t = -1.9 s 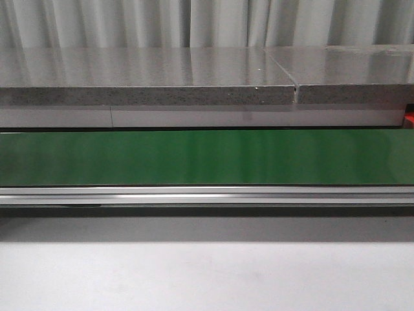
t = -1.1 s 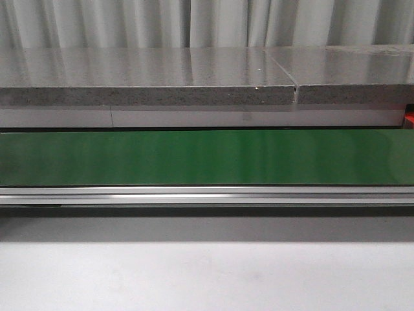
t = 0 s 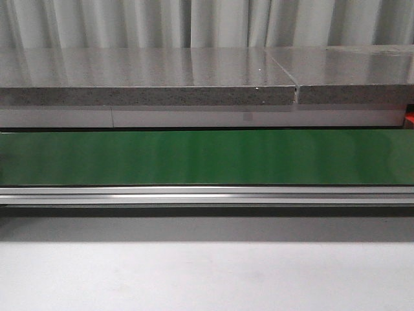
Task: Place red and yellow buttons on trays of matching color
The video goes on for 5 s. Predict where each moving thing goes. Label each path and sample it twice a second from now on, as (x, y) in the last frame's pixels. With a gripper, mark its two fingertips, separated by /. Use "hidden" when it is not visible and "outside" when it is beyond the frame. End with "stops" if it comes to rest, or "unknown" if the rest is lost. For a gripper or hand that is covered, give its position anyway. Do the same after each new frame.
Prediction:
red mushroom push button: hidden (0, 132) (19, 132) (41, 132) (63, 132) (87, 132) (109, 131) (134, 131) (159, 131) (182, 130) (205, 130)

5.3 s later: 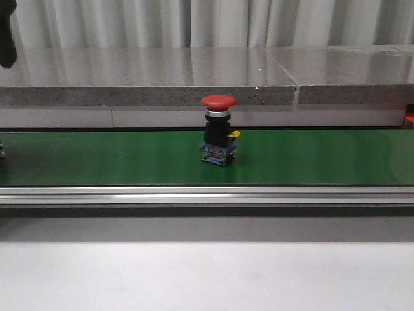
red mushroom push button: (219, 130) (241, 130) (265, 130) (290, 130) (313, 130) (336, 130) (360, 130) (384, 129) (403, 120) (410, 107) hidden
yellow mushroom push button: (0, 132) (4, 132) (23, 132) (46, 131) (68, 131) (91, 131) (113, 131) (136, 130) (160, 130) (183, 130) (207, 130)
robot's left gripper: outside/(1, 50) outside outside outside outside outside outside outside outside outside outside
robot's right gripper: outside outside outside outside outside outside outside (384, 102)/outside (377, 121)/(400, 121) outside outside

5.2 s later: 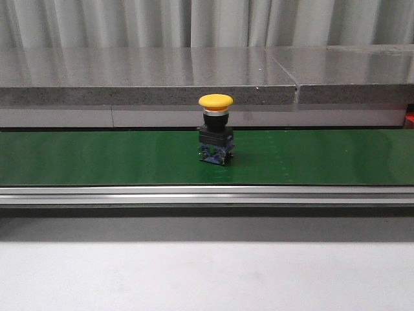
yellow mushroom push button: (216, 130) (238, 130) (263, 129) (285, 129) (308, 129) (334, 129) (359, 128) (379, 128) hidden hidden hidden
robot's right gripper: outside outside outside outside outside outside (377, 88)/(413, 88) (362, 115)/(393, 114) (408, 93)/outside outside outside

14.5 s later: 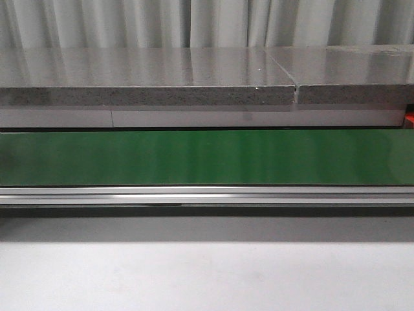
red mushroom push button: hidden hidden (0, 133) (2, 133) (21, 133) (44, 133) (69, 133) (93, 132) (118, 132) (144, 132) (163, 132)

